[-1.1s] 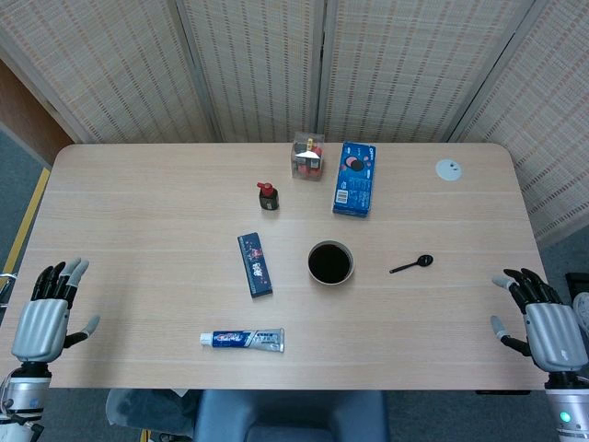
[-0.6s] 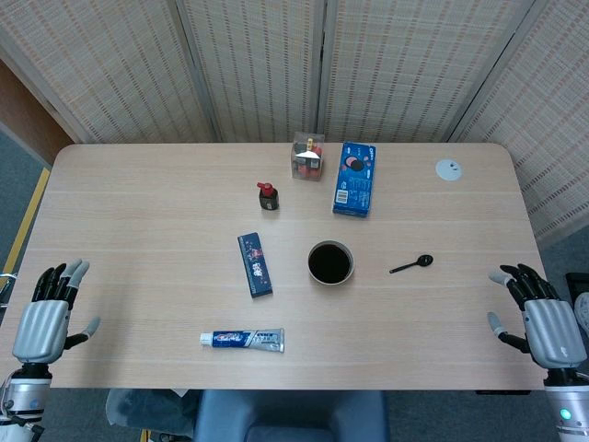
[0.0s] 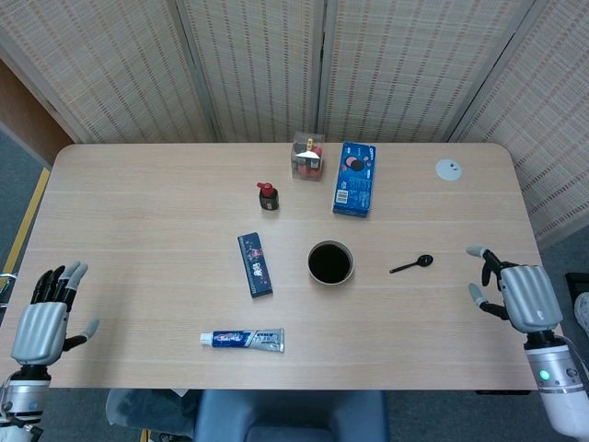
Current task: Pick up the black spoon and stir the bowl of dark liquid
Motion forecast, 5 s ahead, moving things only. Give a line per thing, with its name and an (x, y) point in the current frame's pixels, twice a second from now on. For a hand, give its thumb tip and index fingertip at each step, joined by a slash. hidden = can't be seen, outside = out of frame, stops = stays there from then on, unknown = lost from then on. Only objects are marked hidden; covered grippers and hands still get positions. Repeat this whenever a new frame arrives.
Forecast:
black spoon: (412, 264) (412, 264) (412, 264) (412, 264) (412, 264) (412, 264) (412, 264) (414, 266) (411, 265) (397, 255) (358, 250)
right hand: (471, 285)/(467, 250) (434, 274)/(430, 258) (413, 273)/(410, 260) (402, 272)/(401, 262) (398, 274)/(397, 264) (395, 274)/(393, 265) (394, 274)/(393, 266) (394, 274)/(392, 266) (392, 273)/(391, 265) (379, 257)/(378, 250) (344, 247)/(341, 240)

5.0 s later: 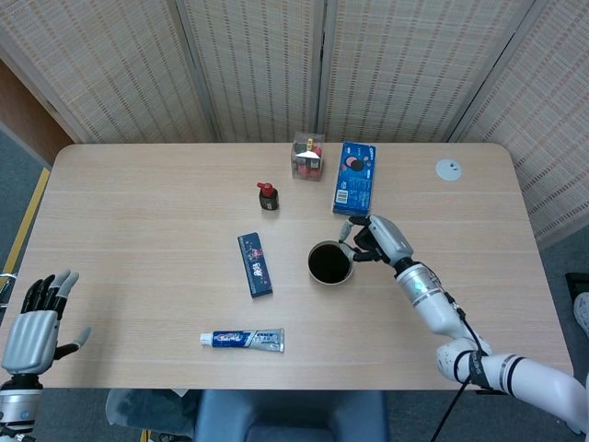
black spoon: (358, 250) (329, 253) (323, 257) (324, 262) (332, 251) (318, 254) (325, 262) (333, 250) (319, 254) (325, 259) (330, 261)
left hand: (89, 328)/(78, 273) (84, 331)/(71, 277) (81, 332)/(67, 278) (80, 332)/(67, 277) (78, 334)/(65, 280) (75, 336)/(63, 282) (78, 334)/(64, 280) (83, 333)/(70, 278) (80, 334)/(68, 279) (86, 332)/(74, 278) (89, 331)/(77, 277)
right hand: (344, 247)/(341, 240) (314, 249)/(313, 243) (308, 253)/(307, 248) (308, 260)/(307, 254) (320, 244)/(320, 239) (302, 249)/(301, 243) (310, 261)/(309, 255) (325, 243)/(324, 238) (305, 249)/(303, 243) (312, 254)/(310, 248) (321, 256)/(319, 248)

